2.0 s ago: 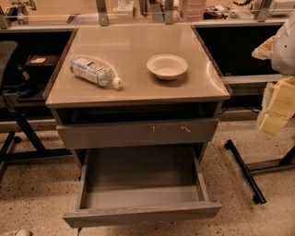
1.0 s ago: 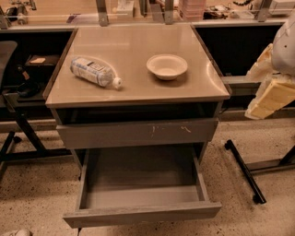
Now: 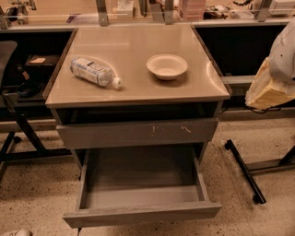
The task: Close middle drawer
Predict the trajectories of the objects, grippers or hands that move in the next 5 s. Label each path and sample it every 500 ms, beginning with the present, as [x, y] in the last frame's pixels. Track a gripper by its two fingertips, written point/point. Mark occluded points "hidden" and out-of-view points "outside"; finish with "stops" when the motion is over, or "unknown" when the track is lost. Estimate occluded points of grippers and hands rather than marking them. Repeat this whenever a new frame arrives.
robot gripper: [250, 105]/[248, 98] [248, 149]/[245, 141] [237, 204]/[234, 197] [231, 217]/[227, 210] [218, 229]/[215, 225] [206, 234]/[203, 234] [199, 234]/[197, 234] [194, 234]/[191, 233] [186, 227]/[183, 222] [182, 222]/[180, 218] [181, 224]/[178, 220]

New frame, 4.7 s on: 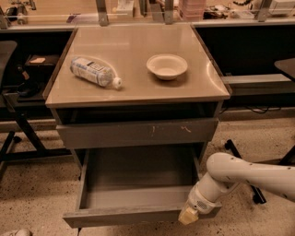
gray wooden drawer: [141, 183] [141, 183] [141, 180] [140, 176] [140, 173] [140, 171] [140, 170] [140, 168] [140, 165] [139, 160] [139, 154]
robot gripper: [183, 223]/[180, 218] [180, 225]/[177, 221] [179, 224]/[177, 220] [179, 222]/[177, 218] [178, 218]/[176, 214] [181, 213]/[178, 209] [183, 208]/[181, 204] [185, 204]/[183, 199] [185, 199]/[183, 195] [184, 192]/[183, 188] [185, 179]/[183, 174]

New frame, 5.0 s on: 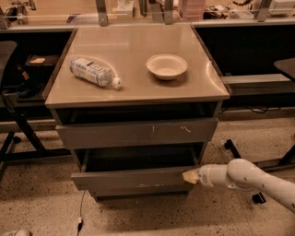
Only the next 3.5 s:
gray wooden drawer: [139, 154] [139, 150] [139, 147] [139, 145] stops
robot gripper: [185, 179]/[183, 174] [185, 171]/[183, 167] [185, 167]/[183, 163] [185, 167]/[184, 162] [186, 168]/[184, 164] [186, 166]/[184, 162] [201, 175]/[200, 171] [217, 184]/[216, 179]

